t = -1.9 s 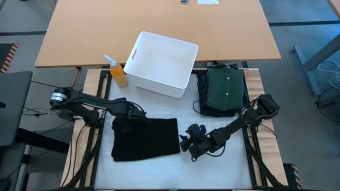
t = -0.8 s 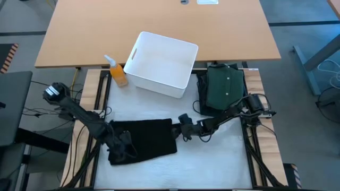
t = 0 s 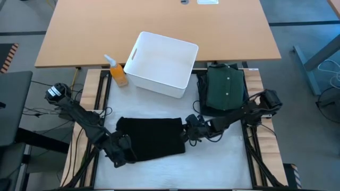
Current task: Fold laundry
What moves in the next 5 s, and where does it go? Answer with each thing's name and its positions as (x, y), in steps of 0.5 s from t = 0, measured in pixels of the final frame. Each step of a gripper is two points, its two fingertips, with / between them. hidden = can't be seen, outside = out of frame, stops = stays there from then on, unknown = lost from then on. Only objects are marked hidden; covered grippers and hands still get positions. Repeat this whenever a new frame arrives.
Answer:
black garment: (150, 138) (151, 138) (149, 138) (149, 138) (169, 139) (180, 140) (185, 141) (182, 143) (175, 144) (172, 146) (172, 146)
left gripper: (129, 149)/(128, 141) (134, 141)/(127, 133) (142, 141)/(135, 132) (143, 140)/(136, 132) (146, 136)/(142, 132) (165, 142)/(161, 133) (188, 140)/(185, 134) (178, 147)/(176, 138) (155, 146)/(154, 140) (162, 147)/(162, 142) (160, 146)/(161, 141)
right gripper: (181, 136)/(181, 127) (183, 142)/(183, 134) (177, 144)/(178, 137) (178, 145)/(178, 140) (198, 144)/(197, 140) (204, 144)/(203, 140) (190, 151)/(188, 148) (192, 151)/(190, 148) (185, 149)/(183, 146) (165, 157)/(163, 154) (163, 164)/(160, 159)

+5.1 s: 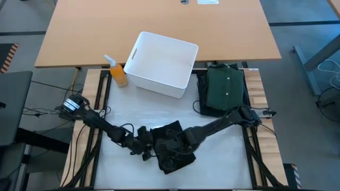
black garment: (172, 146) (171, 146) (171, 146) (173, 151) (174, 152) (199, 132) (215, 84) (226, 67) (229, 83) (224, 68) (215, 50)
left gripper: (159, 146)/(160, 141) (148, 141)/(149, 133) (159, 127)/(159, 119) (164, 137)/(166, 131) (160, 136)/(162, 129) (161, 133)/(161, 126) stops
right gripper: (163, 165)/(160, 160) (182, 156)/(180, 147) (191, 153)/(189, 145) (189, 158)/(188, 153) (191, 158)/(190, 154) (208, 139)/(207, 136) (225, 94)/(224, 91) (237, 76)/(236, 72) (242, 89)/(241, 85) (238, 75)/(237, 72) (222, 60)/(221, 57)

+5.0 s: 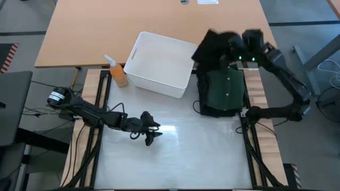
black garment: (215, 50) (224, 82) (226, 92) (226, 94) (226, 93) (225, 93) (226, 94) (226, 94) (225, 93) stops
left gripper: (163, 134)/(161, 125) (164, 133)/(162, 125) (164, 135)/(162, 127) (164, 135)/(162, 126) (164, 133)/(162, 125) (166, 135)/(164, 128) (167, 133)/(166, 127) (168, 133)/(166, 126) (167, 133)/(166, 127) (167, 133)/(166, 126) (169, 129)/(168, 122)
right gripper: (222, 60)/(221, 57) (238, 93)/(237, 89) (240, 101)/(240, 96) (241, 92)/(241, 84) (226, 89)/(225, 82) (213, 86)/(211, 80) (212, 86)/(210, 81) (217, 86)/(214, 81) (216, 84)/(213, 80) (211, 83)/(208, 79) (214, 84)/(211, 78)

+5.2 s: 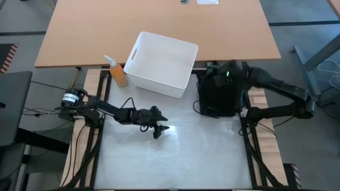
black garment: (223, 92) (223, 92) (223, 92) (223, 92) (223, 92) (223, 92) (223, 92) (223, 92) (223, 92) (223, 92) (224, 110)
green button-up shirt: (225, 88) (225, 88) (225, 88) (225, 88) (225, 88) (225, 88) (225, 88) (225, 88) (225, 88) (225, 88) (220, 103)
dark drawstring shorts: (220, 93) (220, 93) (220, 93) (220, 93) (220, 93) (220, 93) (220, 93) (220, 93) (220, 93) (220, 93) (217, 110)
left gripper: (170, 127)/(168, 120) (172, 124)/(172, 117) (180, 120)/(181, 112) (186, 110)/(186, 101) (179, 102)/(179, 94) (181, 94)/(181, 88) (187, 95)/(186, 88) (177, 106)/(177, 99) (162, 118)/(161, 111) (150, 122)/(150, 116) (152, 121)/(152, 114)
right gripper: (217, 85)/(215, 78) (219, 95)/(218, 88) (228, 90)/(227, 83) (225, 95)/(224, 88) (218, 98)/(218, 91) (217, 96)/(216, 90) (218, 92)/(216, 85) (223, 86)/(221, 80) (214, 69)/(212, 64) (212, 74)/(210, 70) (205, 94)/(202, 90)

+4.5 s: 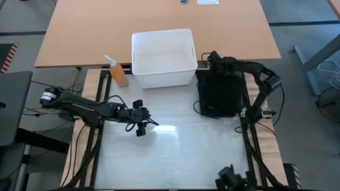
black garment: (223, 92) (224, 110) (225, 124) (225, 124) (225, 124) (222, 126) (208, 135) (204, 136) (203, 136) (203, 136) (197, 136)
green button-up shirt: (225, 88) (220, 103) (217, 115) (217, 115) (217, 115) (213, 117) (195, 130) (191, 133) (190, 134) (190, 134) (185, 132)
dark drawstring shorts: (220, 93) (217, 110) (215, 124) (215, 124) (215, 124) (212, 126) (199, 137) (196, 140) (195, 140) (195, 140) (190, 138)
left gripper: (150, 122)/(150, 116) (152, 121)/(152, 114) (154, 119)/(153, 112) (156, 111)/(155, 104) (158, 107)/(157, 100) (159, 104)/(158, 97) (159, 104)/(157, 97) (157, 118)/(155, 113) (156, 136)/(154, 131) (159, 139)/(157, 135) (160, 132)/(158, 125)
right gripper: (212, 74)/(210, 70) (205, 94)/(202, 90) (200, 111)/(197, 107) (209, 113)/(206, 108) (215, 114)/(212, 109) (215, 117)/(213, 112) (196, 126)/(194, 122) (205, 131)/(204, 124) (220, 142)/(223, 134) (222, 151)/(226, 144) (208, 152)/(212, 143)

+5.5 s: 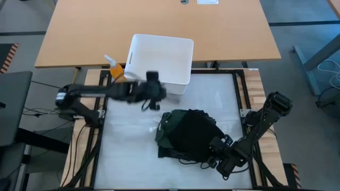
white plastic bin: (159, 64) (160, 62) (162, 62) (167, 61) (169, 62) stops
left gripper: (163, 99)/(162, 92) (163, 90)/(163, 85) (166, 83)/(166, 78) (171, 81)/(171, 76) (172, 82)/(172, 77) (168, 82)/(168, 75) (148, 98)/(147, 90) (149, 122)/(146, 117) (153, 137)/(150, 134) (162, 138)/(160, 133) (167, 138)/(166, 131)
right gripper: (207, 152)/(211, 143) (208, 152)/(212, 143) (209, 152)/(212, 143) (209, 151)/(212, 142) (209, 151)/(212, 142) (209, 151)/(213, 142) (220, 165)/(220, 155) (220, 158)/(222, 152) (218, 153)/(222, 149) (214, 151)/(218, 147) (211, 151)/(215, 146)

